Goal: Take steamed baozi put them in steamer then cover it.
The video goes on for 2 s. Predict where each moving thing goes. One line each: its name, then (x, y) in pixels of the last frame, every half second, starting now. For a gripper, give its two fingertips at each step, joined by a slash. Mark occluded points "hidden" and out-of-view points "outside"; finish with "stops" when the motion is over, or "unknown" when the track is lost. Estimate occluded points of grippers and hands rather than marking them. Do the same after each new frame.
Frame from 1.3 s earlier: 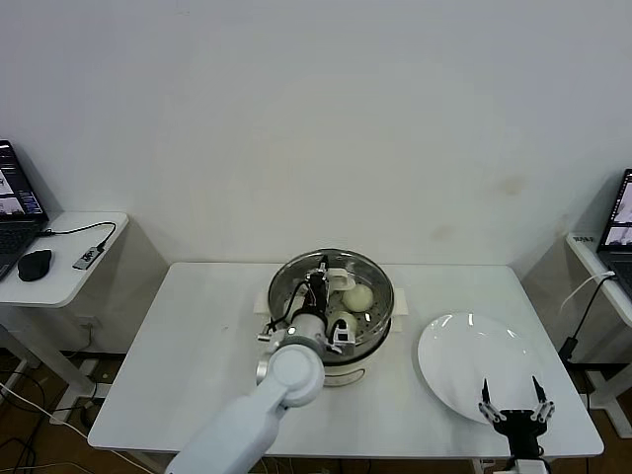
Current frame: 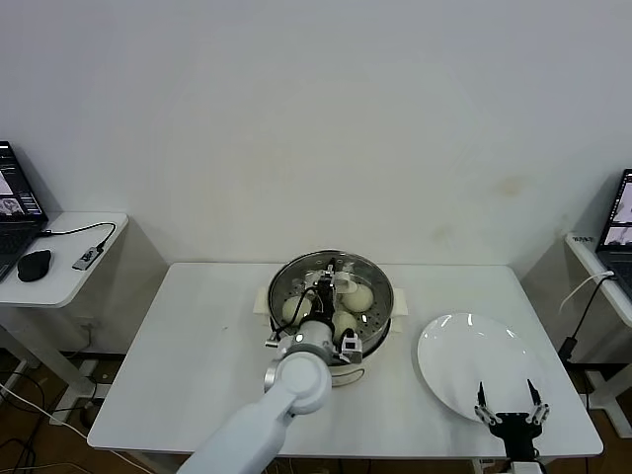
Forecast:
robot's left gripper: (337, 262)/(337, 269) (326, 258)/(330, 283) (273, 286)/(298, 316) (207, 346)/(252, 356) (178, 384)/(222, 385)
robot's right gripper: (534, 385)/(488, 386) (532, 388)/(486, 389) (522, 386)/(477, 389) (496, 391)/(452, 398) (467, 403)/(426, 413)

